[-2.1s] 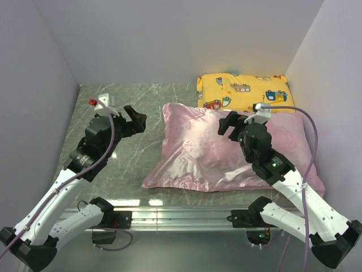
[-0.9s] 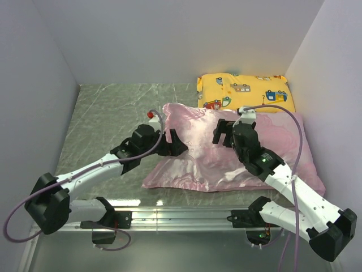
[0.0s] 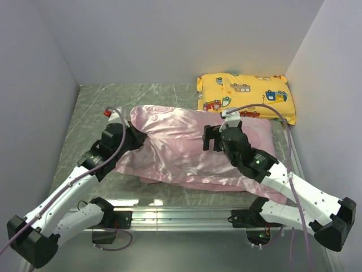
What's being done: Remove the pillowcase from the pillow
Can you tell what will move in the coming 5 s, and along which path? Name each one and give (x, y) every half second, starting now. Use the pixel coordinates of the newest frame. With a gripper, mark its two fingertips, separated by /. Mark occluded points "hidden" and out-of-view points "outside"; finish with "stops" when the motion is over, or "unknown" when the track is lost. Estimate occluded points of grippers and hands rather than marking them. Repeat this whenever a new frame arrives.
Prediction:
pink satin pillowcase: (201, 150) (189, 145) (187, 144) (190, 139) (200, 134) (209, 149) (201, 150) (202, 145) (203, 137) stops
robot's left gripper: (146, 134)/(146, 134) (135, 130)/(135, 130) (135, 127)/(135, 127) (133, 121)/(133, 121) (133, 100)/(135, 99) (148, 126)/(150, 126) (124, 114)/(140, 108) (123, 126)/(139, 120) (133, 141)/(147, 136) (145, 141)/(148, 140) (146, 141)/(146, 141)
robot's right gripper: (203, 136)/(223, 133) (170, 179)/(185, 163) (166, 179)/(178, 165) (172, 155)/(172, 155) (178, 111)/(178, 111) (187, 110)/(187, 110) (181, 115)/(181, 115) (189, 105)/(189, 105) (190, 98)/(200, 99) (158, 118)/(175, 114) (167, 133)/(169, 132)

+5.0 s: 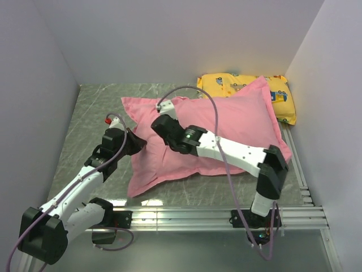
robot's left gripper: (146, 141)/(146, 141) (142, 136)/(142, 136) (140, 135)/(151, 131) (156, 139)/(156, 139) (144, 135)/(144, 135) (138, 133)/(146, 130) (148, 141)/(165, 136) (134, 138)/(134, 138) (136, 150)/(136, 150) stops
robot's right gripper: (169, 133)/(171, 132) (200, 138)/(200, 138) (176, 134)/(188, 132) (167, 134)/(170, 133) (202, 132)/(202, 132) (199, 138)/(199, 138) (197, 137)/(197, 137) (198, 136)/(198, 136) (195, 138)/(200, 137) (165, 125)/(180, 120) (150, 152)/(166, 144)

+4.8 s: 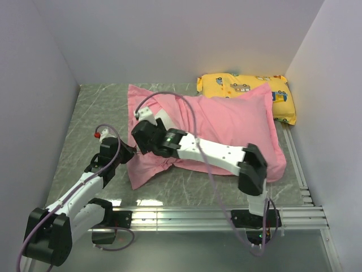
pink satin pillowcase: (206, 133) (206, 133) (210, 130) (210, 130) (212, 129) (213, 128) (213, 128) (214, 130) (217, 133) (210, 139) (211, 139)
white pillow: (204, 133) (204, 133) (207, 131) (207, 131) (207, 130) (208, 128) (208, 128) (210, 130) (213, 134) (209, 142) (209, 142)
robot's left gripper: (135, 149)/(135, 149) (135, 149)/(135, 149) (136, 147)/(136, 147) (139, 146)/(152, 140) (149, 152)/(150, 151) (149, 149)/(149, 149) (150, 150)/(150, 150) (145, 159)/(145, 159) (143, 150)/(143, 150) (126, 142)/(136, 135) (141, 143)/(153, 140)
robot's right gripper: (145, 144)/(160, 136) (159, 143)/(159, 143) (170, 137)/(170, 137) (167, 135)/(167, 135) (166, 135)/(166, 135) (168, 128)/(168, 128) (169, 128)/(169, 128) (175, 124)/(175, 124) (172, 151)/(172, 151) (168, 157)/(168, 157) (168, 154)/(168, 154)

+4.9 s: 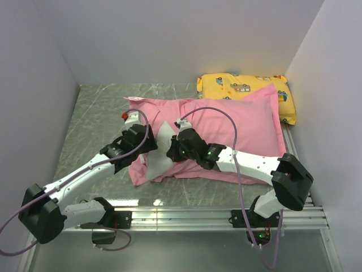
pink satin pillowcase: (210, 139) (214, 138) (215, 136) (214, 139) (214, 141) (213, 143) (208, 142) (208, 142) (208, 141) (205, 141) (202, 138)
white pillow: (209, 142) (211, 141) (212, 139) (211, 140) (210, 142) (207, 142) (204, 138) (204, 138) (204, 137) (201, 136) (185, 133)
robot's left gripper: (142, 143)/(155, 140) (132, 128)/(132, 128) (141, 119)/(141, 119) (143, 121)/(147, 119) (142, 124)/(151, 117) (126, 122)/(139, 111) (139, 143)/(149, 133) (152, 139)/(157, 131) (149, 130)/(149, 130) (145, 130)/(145, 130) (121, 115)/(121, 115)
robot's right gripper: (168, 154)/(168, 154) (178, 158)/(178, 158) (186, 161)/(186, 161) (189, 161)/(189, 161) (175, 153)/(175, 153) (169, 144)/(169, 144) (159, 134)/(159, 134) (159, 133)/(159, 133) (165, 136)/(177, 134) (175, 138)/(182, 137) (211, 131)/(211, 131)

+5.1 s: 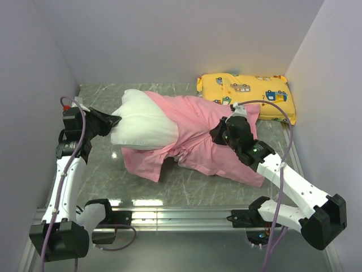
pink satin pillowcase: (201, 138) (197, 145) (197, 145) (203, 146) (200, 147) (196, 147) (193, 142) (189, 138) (189, 141) (189, 135) (189, 131)
white pillow: (180, 131) (179, 143) (179, 143) (182, 143) (178, 142) (175, 141) (173, 137) (170, 135) (169, 140) (169, 134) (171, 125)
robot's left gripper: (118, 117)/(118, 117) (121, 147)/(121, 147) (122, 150)/(122, 150) (120, 144)/(120, 144) (114, 140)/(114, 140) (113, 137)/(113, 137) (111, 135)/(111, 135) (102, 116)/(102, 116) (106, 125)/(106, 125) (100, 128)/(102, 122) (96, 121)/(109, 110)
robot's right gripper: (212, 132)/(212, 132) (189, 125)/(202, 124) (165, 113)/(176, 110) (210, 106)/(210, 106) (197, 107)/(211, 107) (171, 165)/(184, 159) (175, 164)/(176, 164) (201, 110)/(201, 110) (187, 121)/(187, 121) (193, 108)/(193, 108) (193, 106)/(193, 106)

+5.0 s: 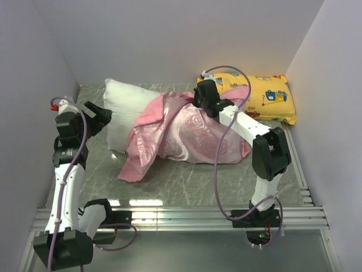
pink satin pillowcase: (189, 130) (187, 131) (184, 138) (184, 135) (182, 134) (179, 132) (173, 131) (173, 131) (177, 131) stops
white pillow: (171, 125) (172, 126) (171, 130) (170, 128) (168, 128) (159, 129) (155, 129) stops
robot's left gripper: (98, 123)/(111, 111) (123, 126)/(126, 123) (122, 125)/(122, 125) (121, 128)/(121, 128) (119, 128)/(119, 128) (101, 127)/(101, 127) (101, 125)/(101, 125) (101, 123)/(101, 123) (101, 117)/(101, 117) (99, 108)/(110, 98) (117, 142)/(128, 132)
robot's right gripper: (193, 106)/(193, 106) (191, 108)/(191, 108) (188, 106)/(204, 105) (177, 140)/(193, 134) (188, 137)/(188, 137) (227, 127)/(227, 127) (204, 137)/(220, 136) (211, 153)/(211, 153) (228, 144)/(228, 144) (216, 144)/(229, 145) (190, 156)/(205, 153)

